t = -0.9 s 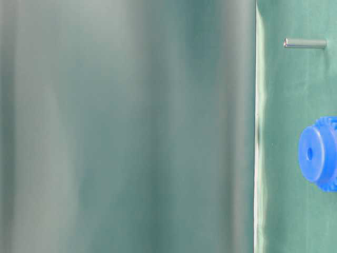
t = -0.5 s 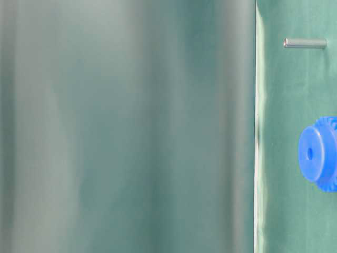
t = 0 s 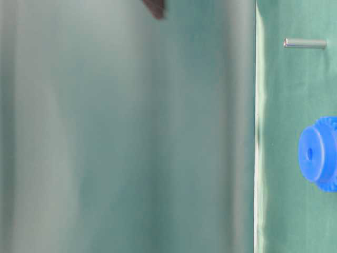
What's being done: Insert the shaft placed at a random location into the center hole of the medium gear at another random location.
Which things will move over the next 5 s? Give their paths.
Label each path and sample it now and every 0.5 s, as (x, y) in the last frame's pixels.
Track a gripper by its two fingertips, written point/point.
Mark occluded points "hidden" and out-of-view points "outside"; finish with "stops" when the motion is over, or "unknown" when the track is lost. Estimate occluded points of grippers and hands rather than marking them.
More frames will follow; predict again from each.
silver metal shaft: (305, 43) (305, 43) (305, 43) (295, 48) (278, 56) (261, 64) (256, 94) (261, 139) (276, 158) (291, 156) (276, 152)
black robot gripper: (160, 18)/(160, 13) (274, 42)/(261, 41) (291, 50)/(277, 47) (286, 58)/(274, 54) (267, 66)/(259, 63) (247, 74)/(244, 71) (241, 104)/(239, 101) (244, 149)/(241, 145) (258, 169)/(255, 164) (274, 167)/(270, 163) (259, 163)/(256, 158)

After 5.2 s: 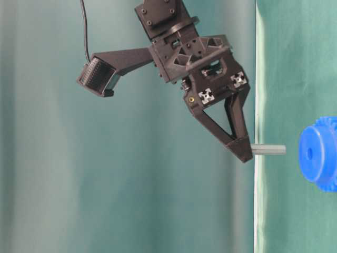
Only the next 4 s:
silver metal shaft: (265, 149) (292, 153) (315, 153) (321, 153) stops
black robot gripper: (247, 160)/(245, 156) (274, 166)/(271, 161) (298, 164)/(294, 160) (305, 164)/(301, 159) (311, 166)/(295, 157) (256, 165)/(247, 156) (229, 150)/(224, 140) (226, 116)/(220, 111) (226, 79)/(219, 78)

